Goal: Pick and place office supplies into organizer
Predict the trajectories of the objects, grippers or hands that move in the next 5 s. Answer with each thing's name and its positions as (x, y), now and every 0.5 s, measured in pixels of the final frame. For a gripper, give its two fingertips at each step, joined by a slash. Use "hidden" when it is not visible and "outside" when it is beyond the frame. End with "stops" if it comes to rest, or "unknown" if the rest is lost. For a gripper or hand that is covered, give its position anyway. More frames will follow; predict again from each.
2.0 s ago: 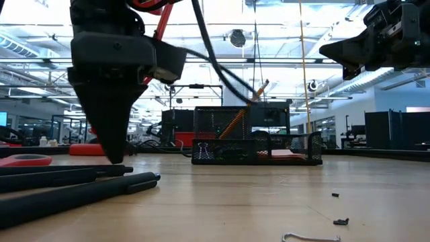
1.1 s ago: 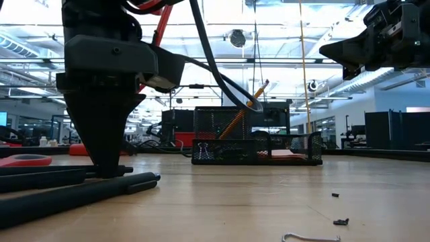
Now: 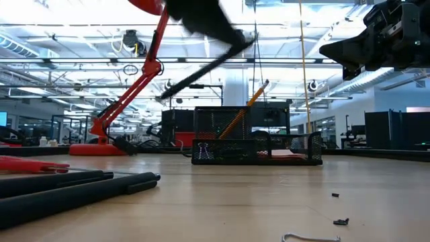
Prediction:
black pen: (208, 69) (247, 44) (234, 91) (232, 118) (228, 124) stops
robot's left gripper: (244, 45)/(245, 45) (267, 19)/(268, 19) (248, 66)/(248, 66) (249, 101)/(250, 101) (248, 103)/(249, 102) (227, 65)/(229, 64) (153, 46)/(155, 28) (82, 138)/(77, 119) (68, 170)/(64, 162) (82, 170)/(79, 159) (63, 215)/(51, 217)

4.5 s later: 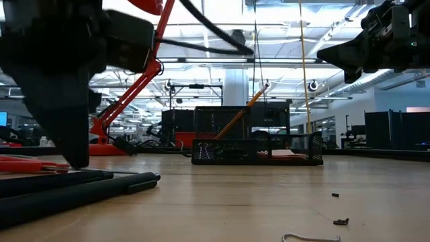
black pen: (48, 182) (50, 183) (44, 182) (45, 177) (44, 174) (100, 101) (238, 5) (238, 51) (230, 90) (224, 122) (222, 125)
robot's left gripper: (82, 170)/(79, 159) (63, 215)/(51, 217) (49, 213)/(25, 221) (35, 221)/(10, 229) (29, 221)/(19, 224) (134, 98)/(129, 96) outside (253, 66)/(253, 65) (242, 100)/(242, 100) (239, 112)/(240, 112) (239, 111)/(241, 111)

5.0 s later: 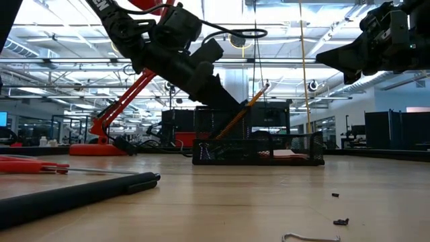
robot's left gripper: (239, 111)/(241, 111) (232, 84)/(233, 84) (190, 62)/(189, 54) (130, 95)/(125, 78) outside outside (150, 117)/(170, 112) (151, 118)/(168, 113) (121, 169)/(153, 171) (106, 188)/(156, 201) (98, 223)/(119, 237)

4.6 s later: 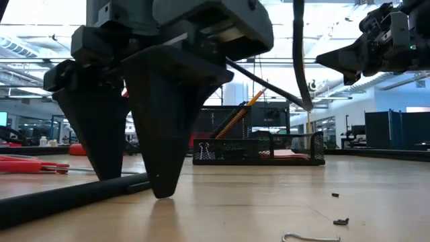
black pen: (73, 197) (81, 191) (105, 169) (194, 79) (261, 15) (243, 54) (226, 99) (222, 111) (223, 120) stops
robot's left gripper: (96, 205)/(143, 222) (101, 226)/(116, 236) (191, 171)/(194, 171) (269, 5)/(273, 4) outside (254, 35)/(255, 34) (234, 87)/(235, 87) (232, 98)/(232, 97) (234, 115)/(235, 114) (235, 112)/(238, 110) (237, 92)/(240, 91)
robot's right gripper: (320, 75)/(320, 75) (320, 75)/(320, 75) (320, 76)/(320, 76) (320, 77)/(320, 77) (320, 80)/(320, 80) (321, 87)/(321, 87) (320, 75)/(320, 75) (323, 39)/(323, 40) (322, 45)/(322, 45) (322, 43)/(322, 43) (322, 40)/(322, 41)

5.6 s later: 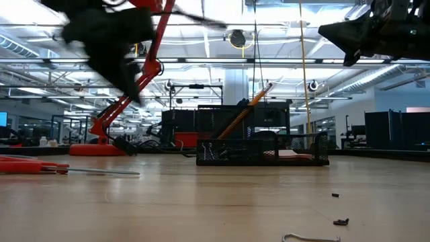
red-handled scissors: (46, 167) (46, 167) (46, 167) (43, 166) (52, 157) (114, 112) (188, 77) (205, 56) (207, 51) (205, 42) (153, 16)
robot's left gripper: (146, 107)/(139, 102) (33, 123)/(3, 115) (15, 149)/outside outside outside (83, 101)/(82, 101) (172, 63)/(170, 64) (193, 39)/(192, 40) (193, 38)/(192, 39) (188, 41)/(187, 42) (117, 13)/(115, 12)
robot's right gripper: (321, 45)/(321, 46) (321, 48)/(321, 48) (321, 48)/(321, 48) (321, 49)/(321, 49) (321, 49)/(321, 49) (321, 49)/(321, 49) (321, 50)/(321, 50) (320, 54)/(320, 54) (319, 60)/(319, 60) (319, 62)/(319, 62) (320, 57)/(320, 57)

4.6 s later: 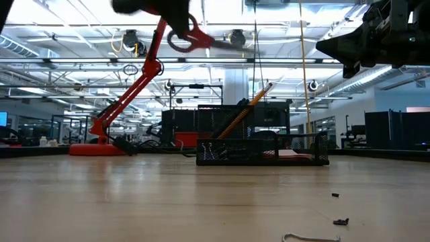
red-handled scissors: (204, 40) (140, 10) (91, 89) (42, 131) (19, 159) (35, 167) (45, 167) (50, 167) stops
robot's left gripper: (184, 37)/(182, 38) (103, 14)/(101, 13) (40, 79)/(37, 79) (40, 122)/(36, 122) (35, 157)/(31, 157) (75, 163)/(72, 162) (89, 164)/(74, 164) (109, 144)/(82, 148) (133, 73)/(108, 84) (120, 66)/(133, 52) outside
robot's right gripper: (319, 61)/(319, 62) (320, 56)/(320, 56) (320, 61)/(320, 61) (320, 60)/(320, 60) (320, 61)/(319, 62) (319, 67)/(319, 67) (319, 67)/(319, 67) (319, 67)/(319, 67) (319, 67)/(319, 67) (320, 67)/(320, 68) (327, 67)/(327, 68)

